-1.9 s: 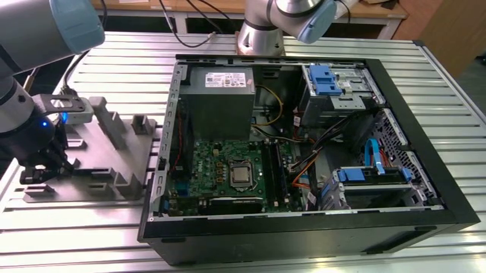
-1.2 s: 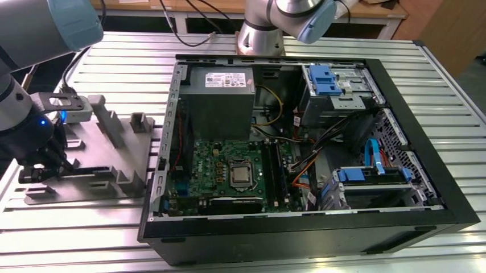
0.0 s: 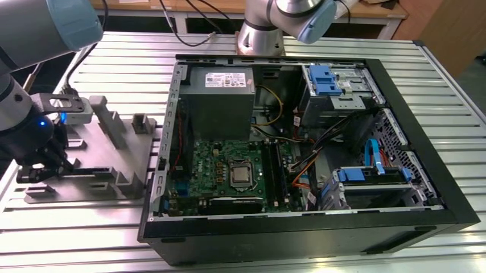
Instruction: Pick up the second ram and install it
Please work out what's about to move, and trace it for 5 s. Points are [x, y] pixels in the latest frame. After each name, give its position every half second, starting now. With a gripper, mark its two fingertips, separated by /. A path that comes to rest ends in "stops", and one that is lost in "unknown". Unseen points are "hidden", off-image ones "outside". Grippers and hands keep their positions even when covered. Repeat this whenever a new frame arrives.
RAM stick: [72, 172] [70, 171] [70, 171] [70, 171] [68, 168] [65, 165] [59, 158] [54, 152] [47, 144] [40, 136] [32, 127]
gripper: [72, 175]/[72, 176] [71, 174]/[71, 175] [71, 174]/[71, 175] [71, 174]/[71, 175] [70, 173]/[70, 174] [65, 168]/[64, 169] [58, 162]/[58, 163] [51, 156]/[51, 156] [43, 148]/[43, 149] [35, 141]/[35, 141] [26, 132]/[26, 133]

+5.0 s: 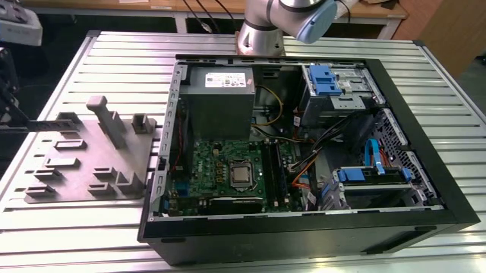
RAM stick: [32, 127] [23, 117] [16, 109] [11, 102] [10, 101] [14, 101] [22, 101] [38, 101] [54, 101] [70, 101] [85, 101]
gripper: [26, 132]/[26, 133] [16, 123]/[16, 124] [7, 114]/[6, 115] [1, 109]/[1, 110] outside [0, 107]/outside [13, 107]/[12, 108] [29, 107]/[29, 108] [46, 107]/[46, 107] [63, 106]/[62, 107] [79, 106]/[79, 107]

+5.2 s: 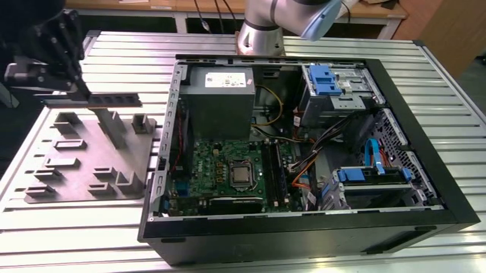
RAM stick: [91, 101] [106, 101] [121, 101] [135, 101] [151, 101] [166, 101] [182, 101] [198, 101] [213, 100] [220, 102] [225, 104]
gripper: [85, 106]/[85, 107] [100, 106]/[100, 107] [115, 106]/[115, 107] [131, 106]/[131, 106] [146, 105]/[146, 106] [161, 105]/[161, 106] [177, 105]/[177, 106] [193, 105]/[193, 106] [208, 105]/[208, 106] [224, 106]/[224, 106] [233, 106]/[233, 107]

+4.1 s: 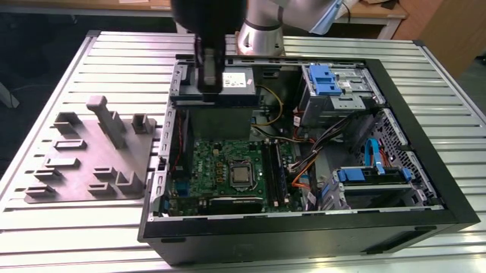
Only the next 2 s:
RAM stick: [216, 100] [221, 102] [226, 104] [231, 106] [236, 108]
gripper: [212, 105]/[212, 106] [227, 106]/[227, 106] [233, 106]/[233, 107] [234, 107]/[234, 107] [234, 111]/[234, 111]

